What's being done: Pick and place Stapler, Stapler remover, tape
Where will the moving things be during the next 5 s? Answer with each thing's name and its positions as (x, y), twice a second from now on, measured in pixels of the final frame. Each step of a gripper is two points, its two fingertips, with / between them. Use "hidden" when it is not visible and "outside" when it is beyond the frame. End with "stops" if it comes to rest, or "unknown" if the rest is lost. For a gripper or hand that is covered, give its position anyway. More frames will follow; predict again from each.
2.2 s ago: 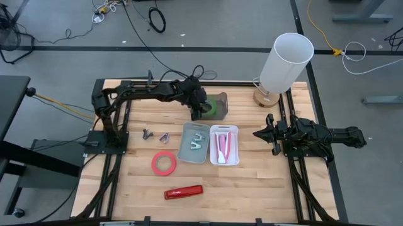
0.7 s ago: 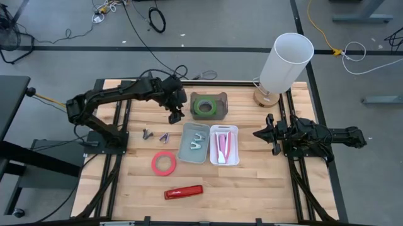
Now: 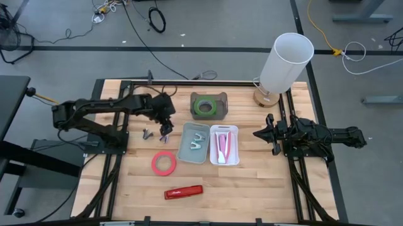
purple staple remover: (164, 137) (164, 137) (164, 137) (164, 137) (164, 137) (164, 137) (165, 137) (166, 137) (166, 137) (166, 136) (178, 129)
robot's left gripper: (171, 118)/(173, 126) (161, 126)/(166, 132) (158, 128)/(164, 134) (157, 130)/(163, 136) (157, 133)/(162, 139) (158, 135)/(162, 140) (160, 135)/(163, 139) (162, 135)/(163, 137) (162, 136)/(163, 137) (162, 137)/(162, 137) (173, 128)/(173, 128)

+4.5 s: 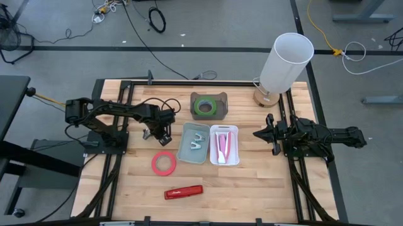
purple staple remover: (166, 136) (178, 129) (183, 127) (184, 130) (184, 132) (190, 132) (193, 134) (192, 137) (191, 140) stops
robot's left gripper: (162, 137)/(162, 137) (173, 128)/(173, 128) (186, 126)/(186, 126) (186, 126)/(186, 126) (182, 129)/(182, 130) (190, 131)/(190, 131) (191, 134)/(191, 134) (191, 133)/(191, 134) (190, 130)/(192, 137) (187, 119)/(190, 127) (177, 122)/(181, 130)

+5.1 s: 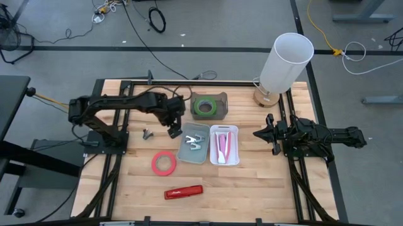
robot's left gripper: (173, 124)/(177, 132) (157, 133)/(162, 140) (150, 135)/(155, 142) (151, 134)/(155, 139) (152, 136)/(155, 141) (152, 136)/(155, 139) (153, 137)/(154, 138) (153, 138)/(154, 138) (153, 136)/(153, 136) (167, 131)/(167, 131) (184, 132)/(185, 132)

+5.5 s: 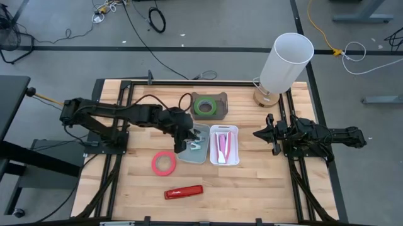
black staple remover: (195, 137) (195, 147) (195, 152) (196, 155) stops
robot's left gripper: (194, 137)/(194, 137) (195, 148)/(195, 149) (195, 152)/(195, 154) (185, 146)/(185, 154) (168, 144)/(170, 152) (162, 147)/(164, 154) (161, 146)/(164, 157) (159, 148)/(162, 159) (159, 151)/(161, 157) (159, 153)/(160, 156) (159, 149)/(160, 152)

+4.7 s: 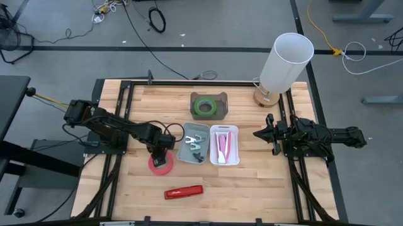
red tape roll: (161, 163) (162, 155) (173, 132) (188, 112) (197, 105) (203, 100) (204, 101) stops
robot's left gripper: (159, 152)/(160, 156) (160, 144)/(161, 147) (170, 121)/(171, 124) (187, 100)/(188, 104) (196, 94)/(196, 98) (203, 88)/(204, 91) (203, 92)/(203, 96) (204, 95)/(204, 99) (203, 90)/(203, 99) (200, 89)/(201, 98) (200, 105)/(199, 114)

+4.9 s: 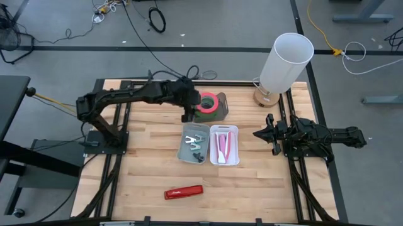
robot's left gripper: (200, 101)/(200, 111) (199, 119)/(197, 128) (191, 134)/(190, 144) (185, 153)/(182, 164) (178, 170)/(173, 180) (172, 179)/(170, 190) (174, 183)/(172, 197) (177, 184)/(177, 198) (176, 186)/(175, 198) stops

